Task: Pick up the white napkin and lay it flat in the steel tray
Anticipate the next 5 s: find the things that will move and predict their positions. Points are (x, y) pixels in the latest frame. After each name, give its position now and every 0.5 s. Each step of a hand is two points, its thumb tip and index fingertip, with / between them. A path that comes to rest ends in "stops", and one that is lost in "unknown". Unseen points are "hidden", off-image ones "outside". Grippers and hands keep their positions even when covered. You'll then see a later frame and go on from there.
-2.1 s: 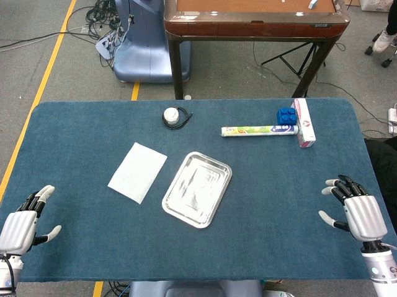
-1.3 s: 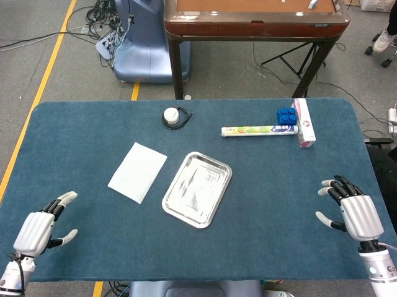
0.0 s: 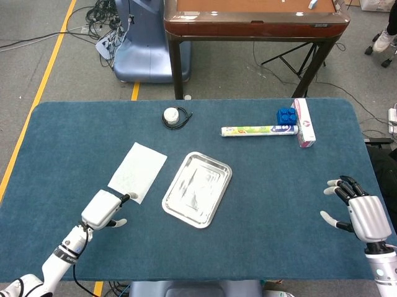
left hand: (126, 221)/(137, 197) (131, 216)/(141, 193) (130, 210)/(138, 191) (129, 204)/(135, 188) (126, 201)/(131, 187) (126, 201)/(130, 187) (126, 200)/(129, 189) (127, 200)/(130, 190) (129, 198)/(131, 189) stops

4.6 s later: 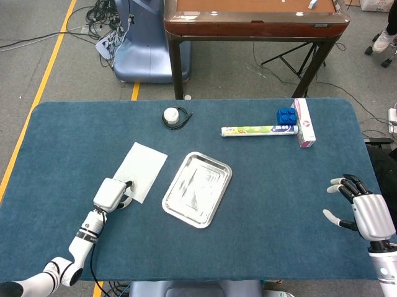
white napkin: (138, 172) (138, 171) (139, 171) (142, 174) (148, 179) (150, 174) (153, 174) (155, 182) (155, 178) (159, 182) (170, 184)
left hand: (131, 197)/(132, 190) (131, 196)/(132, 191) (131, 194)/(132, 191) (133, 195)/(134, 192) (137, 197)/(138, 195) (138, 190)/(139, 187) (147, 190)/(148, 187) (149, 199)/(150, 196) (151, 190)/(152, 187) (155, 182)/(156, 179) (162, 177)/(163, 174)

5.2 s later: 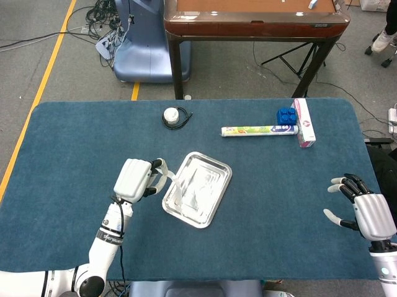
white napkin: (174, 184) (182, 191) (181, 199) (175, 205) (176, 204) (178, 204) (181, 204) (184, 201) (187, 199) (190, 196) (194, 194)
left hand: (165, 176)/(166, 173) (166, 183)/(167, 179) (164, 203)/(165, 200) (162, 216)/(163, 213) (161, 220)/(163, 217) (163, 220)/(164, 217) (166, 224)/(167, 222) (171, 224)/(172, 222) (175, 222)/(176, 220) (179, 220)/(179, 218) (186, 221)/(187, 218)
right hand: (324, 210)/(328, 191) (324, 209)/(328, 190) (325, 209)/(329, 189) (329, 208)/(333, 188) (338, 205)/(344, 186) (348, 204)/(355, 184) (350, 208)/(357, 187) (348, 212)/(355, 191) (347, 215)/(354, 194) stops

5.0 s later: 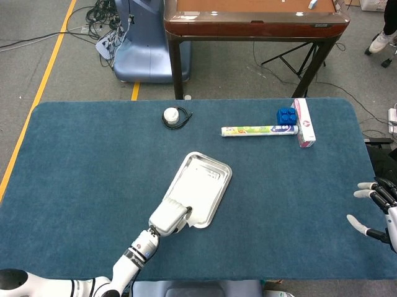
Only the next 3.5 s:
left hand: (186, 221)/(187, 218) (190, 221)/(193, 213) (188, 222)/(193, 212) (183, 223)/(191, 214) (182, 225)/(195, 213) (183, 225)/(195, 212) (178, 222)/(191, 208) (171, 218)/(184, 202)

